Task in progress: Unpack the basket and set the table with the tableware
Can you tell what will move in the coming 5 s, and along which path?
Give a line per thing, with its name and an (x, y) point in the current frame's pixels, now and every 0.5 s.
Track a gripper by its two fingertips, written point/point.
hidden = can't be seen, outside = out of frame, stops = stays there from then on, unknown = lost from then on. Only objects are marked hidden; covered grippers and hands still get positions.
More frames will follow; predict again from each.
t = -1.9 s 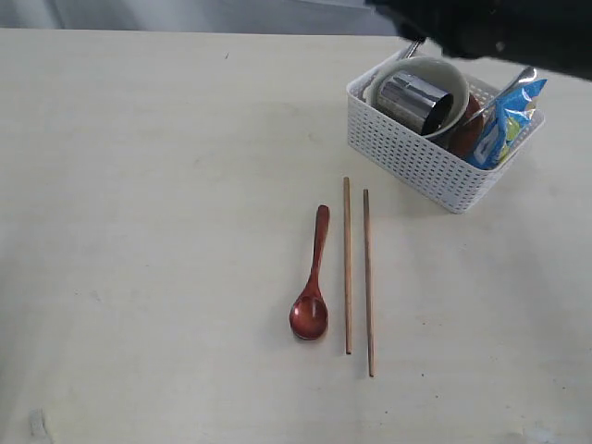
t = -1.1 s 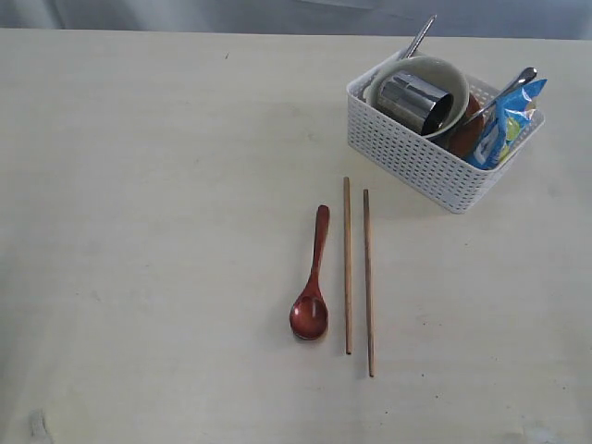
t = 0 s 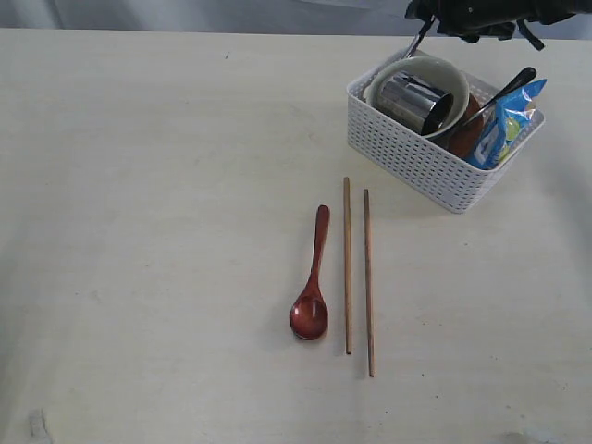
steel table knife: (408, 57) (409, 56) (407, 49) (405, 31) (371, 37) (302, 82) (275, 91) (274, 92) (271, 96) (264, 103) (257, 111)
shiny steel cup: (414, 103) (414, 103) (422, 104) stops
white ceramic bowl: (419, 97) (419, 97) (427, 99) stops
robot's left gripper: outside outside outside outside outside outside outside (76, 30)/(119, 55) (212, 58)/(244, 95) (235, 59)/(266, 98) (243, 70)/(256, 86)
robot's right gripper: (409, 12)/(440, 28) (414, 23)/(434, 32) (418, 14)/(420, 15) outside outside outside outside outside outside (205, 1)/outside (201, 8)/(201, 6)

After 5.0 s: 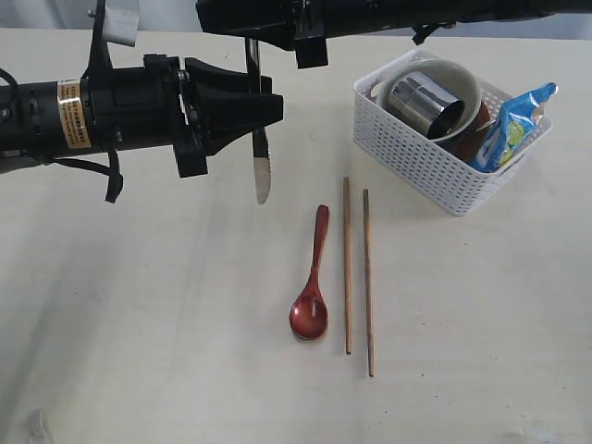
steel table knife: (257, 111) (259, 117) (255, 122) (221, 124) (188, 138) (172, 159) (171, 161) (167, 166) (164, 171) (164, 198) (166, 231)
robot's left gripper: (243, 70)/(256, 86) (248, 75)/(250, 78) (244, 88)/(247, 90) (217, 98)/(220, 99) (165, 109)/(166, 108) (164, 123)/(166, 121) (164, 123)/(166, 121) (161, 124)/(163, 123) (155, 138)/(157, 137) (161, 188)/(163, 186) (164, 198)/(166, 196)
robot's right gripper: (201, 8)/(201, 6) (200, 8)/(200, 7) outside outside outside stops

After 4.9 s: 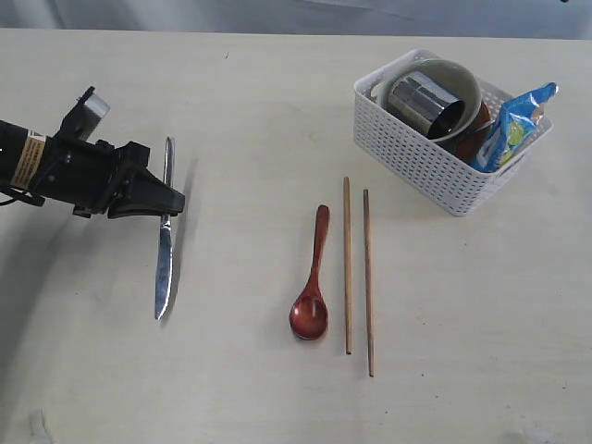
steel table knife: (166, 231) (166, 231) (158, 236) (150, 240) (146, 244) (148, 246) stops
robot's left gripper: (164, 198)/(166, 196) (164, 198)/(166, 196) (152, 191)/(154, 189) (135, 202)/(137, 200) (148, 213)/(150, 212) (140, 215)/(157, 203) (112, 121)/(133, 120) (4, 21)/(43, 30) outside (94, 179)/(144, 195) (106, 207)/(153, 222)

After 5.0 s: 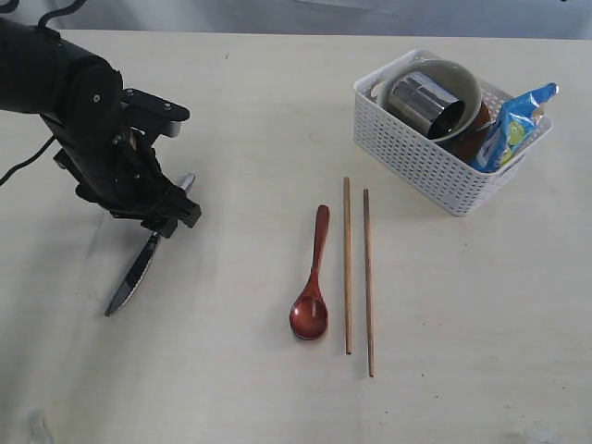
robot's left gripper: (106, 207)/(153, 222) (115, 210)/(145, 220) (118, 212)/(147, 221) (121, 217)/(150, 225) (131, 221)/(139, 223) (130, 223)/(140, 221) (87, 218)/(169, 214) (110, 99)/(187, 130) (131, 21)/(204, 70) stops
robot's right gripper: outside outside outside outside outside outside outside outside (463, 1)/(491, 2) (431, 69)/(462, 44) (441, 100)/(466, 66)

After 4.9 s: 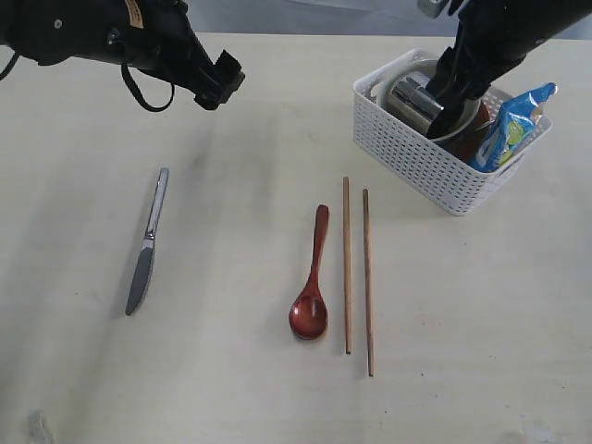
shiny steel cup: (426, 105) (426, 105) (426, 105) (426, 105) (426, 104) (424, 104) (425, 95) (418, 72) (334, 68) (261, 96) (211, 114)
robot's left gripper: (132, 18)/(205, 67) (133, 21)/(206, 70) (140, 31)/(210, 79) (140, 29)/(209, 79) (140, 29)/(209, 79) (140, 29)/(209, 79) (140, 27)/(210, 77) (140, 28)/(209, 78) outside/(100, 20) outside/(33, 40) outside/(28, 46)
robot's right gripper: (435, 96)/(460, 62) (444, 97)/(472, 64) (457, 106)/(475, 65) (459, 118)/(471, 75) (446, 120)/(456, 78) (445, 101)/(453, 79) (449, 86)/(451, 80) (468, 41)/(471, 34) (339, 34)/(340, 27) (231, 60)/(229, 54) (212, 94)/(208, 90)

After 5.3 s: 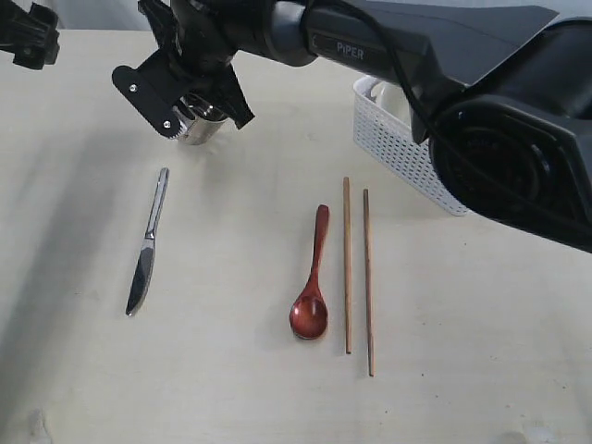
shiny steel cup: (202, 115) (213, 116) (204, 122) (198, 124) (190, 123) (183, 122) stops
robot's left gripper: outside/(12, 55) outside outside outside outside outside outside/(6, 45) outside/(34, 36) outside/(39, 33) stops
robot's right gripper: (193, 86)/(189, 81) (202, 85)/(198, 81) (189, 102)/(184, 99) (193, 106)/(173, 92) (195, 108)/(160, 83) (171, 80)/(132, 40) (312, 25)/outside outside (471, 66)/(513, 51) (451, 93)/(483, 83) (457, 79)/(460, 78)

